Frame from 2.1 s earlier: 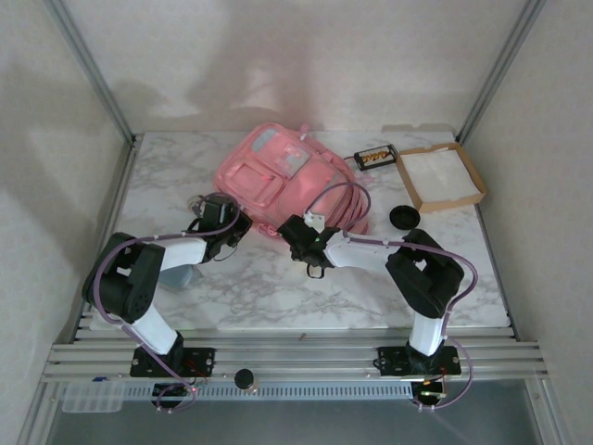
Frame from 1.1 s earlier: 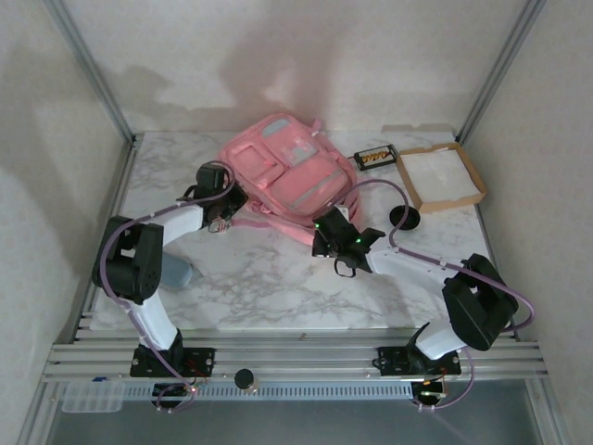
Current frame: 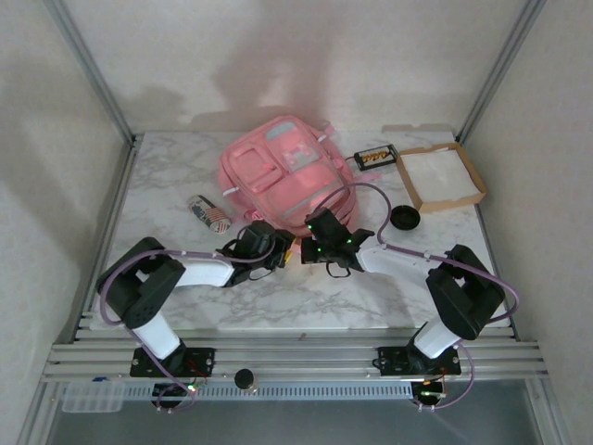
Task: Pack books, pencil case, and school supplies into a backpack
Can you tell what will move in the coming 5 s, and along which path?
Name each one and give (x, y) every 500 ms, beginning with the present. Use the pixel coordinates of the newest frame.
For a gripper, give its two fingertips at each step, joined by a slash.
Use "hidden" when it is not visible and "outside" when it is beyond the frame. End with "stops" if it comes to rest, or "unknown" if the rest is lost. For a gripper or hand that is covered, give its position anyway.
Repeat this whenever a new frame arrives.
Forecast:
pink backpack: (287, 179) (286, 179) (279, 188) (276, 189) (276, 189) (275, 188) (272, 186) stops
robot's left gripper: (297, 252)/(302, 241) (296, 241)/(296, 240) (256, 229)/(256, 228) (224, 212)/(236, 199) (260, 260)/(274, 238) (276, 253)/(281, 243) (253, 241)/(254, 240) (238, 237)/(238, 236) stops
robot's right gripper: (305, 246)/(306, 246) (311, 246)/(312, 246) (330, 235)/(330, 235) (307, 242)/(308, 242) (304, 241)/(305, 241) (305, 241)/(305, 241) (321, 224)/(321, 224) (325, 207)/(326, 207) (302, 238)/(311, 232) (299, 230)/(300, 230) (320, 213)/(321, 213)

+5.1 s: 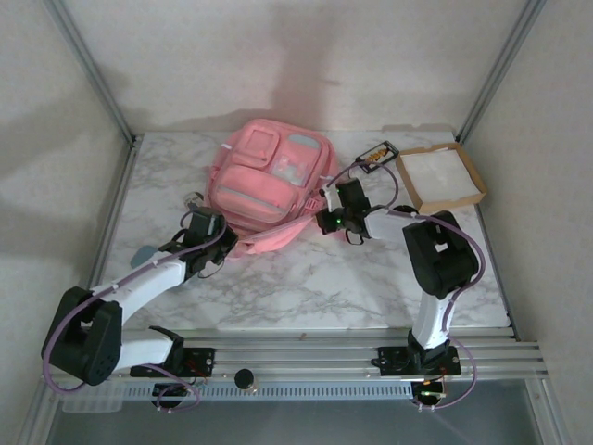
pink backpack: (268, 184) (272, 193) (277, 201) (278, 203) (279, 199) stops
flag-patterned glasses case: (204, 212) (204, 212) (204, 212) (204, 212) (197, 205) (190, 200) stops
robot's left gripper: (238, 236)/(239, 236) (236, 257)/(241, 253) (233, 243)/(251, 231) (246, 235)/(264, 225) (248, 223)/(260, 216) (239, 188)/(255, 179) (294, 227)/(311, 221) (311, 226)/(326, 224) (309, 226)/(320, 224) (311, 224)/(311, 224) (292, 235)/(293, 235)
robot's right gripper: (320, 215)/(321, 215) (326, 240)/(337, 237) (316, 187)/(333, 191) (321, 186)/(334, 192) (325, 186)/(327, 187) (324, 192)/(325, 193) stops

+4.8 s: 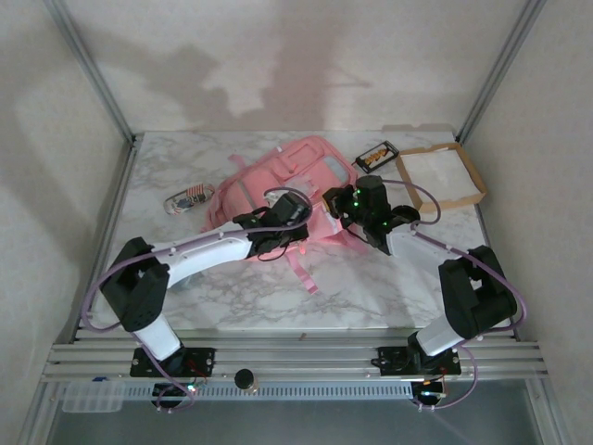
pink backpack: (283, 198) (284, 198) (285, 199) (285, 199) (285, 198) (294, 187) (293, 186) (294, 186) (294, 186) (293, 182) (291, 180)
robot's left gripper: (304, 227)/(304, 227) (285, 236)/(286, 236) (289, 238)/(289, 238) (290, 237)/(290, 237) (282, 240)/(282, 240) (274, 233)/(274, 233) (277, 231)/(277, 231) (277, 232)/(278, 232) (277, 234)/(277, 234) (274, 233)/(275, 233) (271, 231)/(271, 231)
robot's right gripper: (325, 192)/(325, 193) (325, 186)/(326, 188) (308, 199)/(319, 214) (297, 210)/(303, 217) (305, 210)/(306, 211) (319, 193)/(320, 194) (321, 185)/(336, 194) (296, 215)/(308, 223) (293, 209)/(307, 219) (294, 203)/(303, 210) (296, 197)/(297, 198)

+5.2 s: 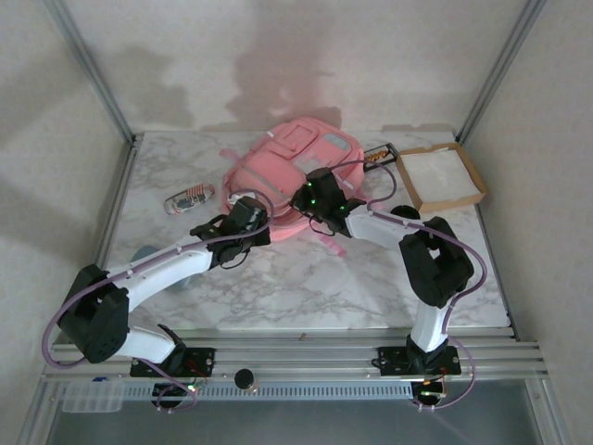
pink backpack: (291, 180) (298, 178) (299, 178) (300, 178) (300, 178) (307, 182) (308, 183) (309, 183) (310, 185) (311, 187) (318, 186)
robot's left gripper: (267, 229)/(267, 229) (262, 209)/(277, 210) (283, 209)/(296, 210) (289, 207)/(297, 206) (292, 208)/(293, 208) (277, 209)/(278, 209) (283, 207)/(284, 207) (283, 207)/(284, 207) (273, 208)/(273, 208) (263, 195)/(264, 194) (269, 180)/(269, 180)
robot's right gripper: (296, 195)/(296, 195) (312, 180)/(312, 180) (315, 178)/(315, 178) (315, 178)/(316, 179) (317, 178)/(317, 179) (339, 172)/(340, 173) (320, 186)/(330, 204) (294, 193)/(300, 203) (310, 189)/(311, 191) (333, 183)/(334, 185) (347, 180)/(347, 181)

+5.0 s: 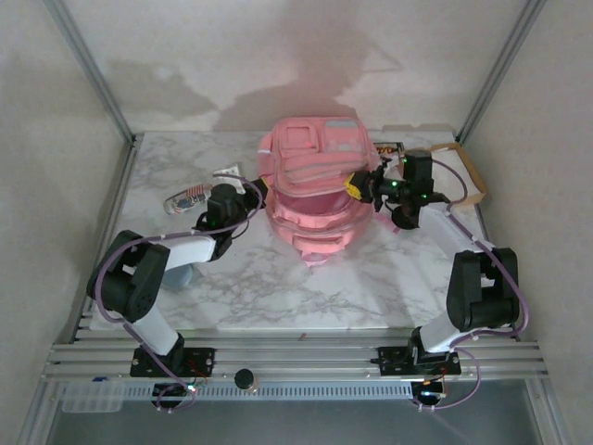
blue pencil case: (164, 267) (164, 267) (164, 267) (164, 267) (165, 266) (166, 265) (193, 260) (218, 253) (221, 252) (219, 256) (224, 255)
robot's left gripper: (268, 180)/(269, 180) (275, 194)/(275, 194) (269, 171)/(270, 171) (222, 188)/(242, 180) (144, 242)/(171, 218) (134, 265)/(153, 238) (174, 262)/(193, 237) (203, 250)/(221, 227) (173, 259)/(193, 233) stops
robot's right gripper: (347, 180)/(347, 182) (354, 175)/(355, 176) (354, 175)/(355, 177) (352, 173)/(362, 186) (349, 185)/(378, 193) (316, 208)/(345, 210) (299, 221)/(327, 218) (244, 247)/(267, 231) (213, 253)/(237, 234) (210, 266)/(232, 244) (219, 263)/(236, 246)

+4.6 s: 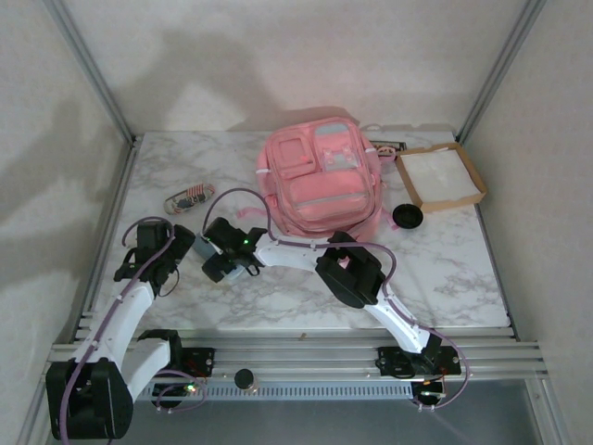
pink backpack: (321, 186) (321, 186) (321, 186) (321, 186) (320, 186) (319, 185) (318, 184) (318, 197) (318, 200) (316, 200) (311, 199)
blue pencil case: (219, 257) (225, 255) (298, 214) (380, 191) (397, 199) (383, 209) (369, 219) (342, 199) (333, 197) hidden hidden
robot's left gripper: (170, 260)/(191, 235) (169, 253)/(191, 228) (210, 196)/(239, 186) (319, 204)/(338, 228) (333, 204)/(343, 223) (333, 199)/(333, 200) (323, 163)/(324, 164) (327, 176)/(327, 176) (322, 174)/(322, 173) (322, 174)/(323, 174) (324, 184)/(339, 182)
robot's right gripper: (211, 266)/(233, 244) (222, 263)/(239, 246) (288, 209)/(312, 201) (382, 192)/(407, 200) (390, 192)/(413, 202) (388, 197)/(411, 207) (355, 220)/(377, 225) (320, 189)/(346, 198) (331, 200)/(345, 209) (305, 189)/(313, 195) (353, 187)/(367, 194)

